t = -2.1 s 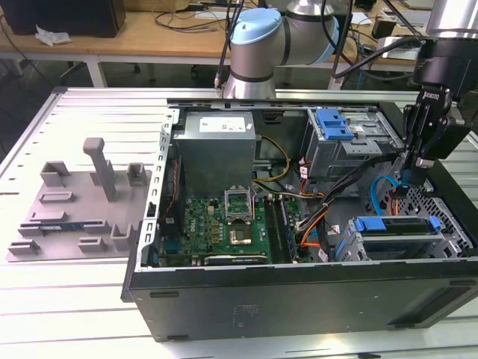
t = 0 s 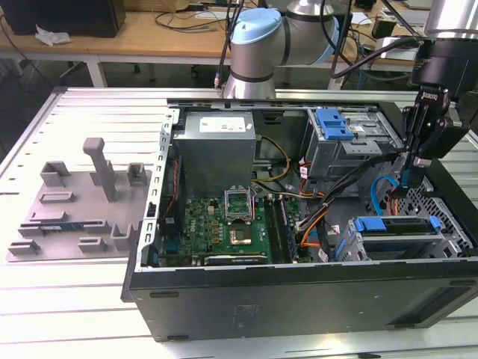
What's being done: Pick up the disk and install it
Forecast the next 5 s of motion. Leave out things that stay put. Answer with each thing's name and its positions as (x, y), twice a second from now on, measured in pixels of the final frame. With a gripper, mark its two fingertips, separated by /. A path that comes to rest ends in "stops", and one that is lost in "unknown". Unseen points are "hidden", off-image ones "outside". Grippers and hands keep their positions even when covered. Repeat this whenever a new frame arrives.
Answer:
gripper: (412, 176)/(414, 178) (411, 176)/(413, 178) (411, 173)/(413, 175) (413, 176)/(415, 178) (414, 180)/(417, 182) (415, 181)/(417, 184) (415, 179)/(417, 182) (417, 184)/(419, 186) (420, 188)/(422, 191) stops

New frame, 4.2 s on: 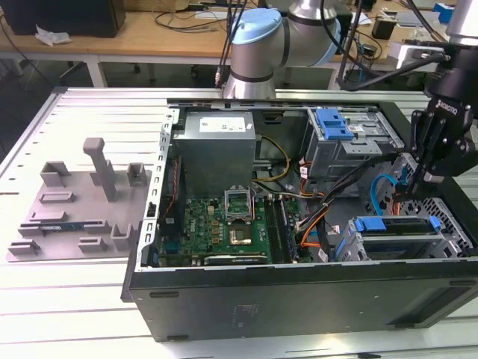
black SATA power connector: (403, 195) (405, 197) (406, 199) (409, 200) (409, 201) (409, 202) (412, 207) stops
gripper: (420, 189)/(423, 192) (420, 190)/(422, 193) (420, 192)/(422, 195) (420, 195)/(423, 198) (419, 194)/(422, 198) (419, 197)/(422, 201) (422, 203)/(425, 207) stops

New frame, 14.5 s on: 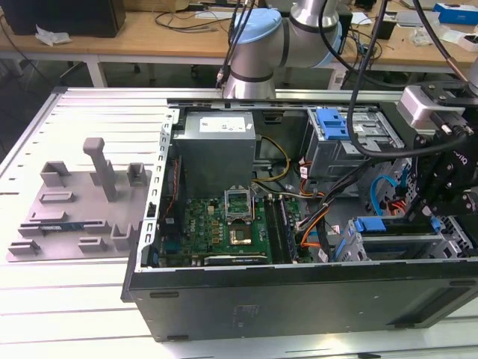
gripper: (416, 213)/(418, 217) (413, 211)/(419, 221) (416, 206)/(423, 218) (423, 195)/(431, 207) (432, 183)/(440, 196) (432, 183)/(440, 195) (432, 183)/(440, 195) (432, 183)/(440, 195) (430, 179)/(438, 191) (425, 173)/(433, 184) (422, 174)/(430, 184)

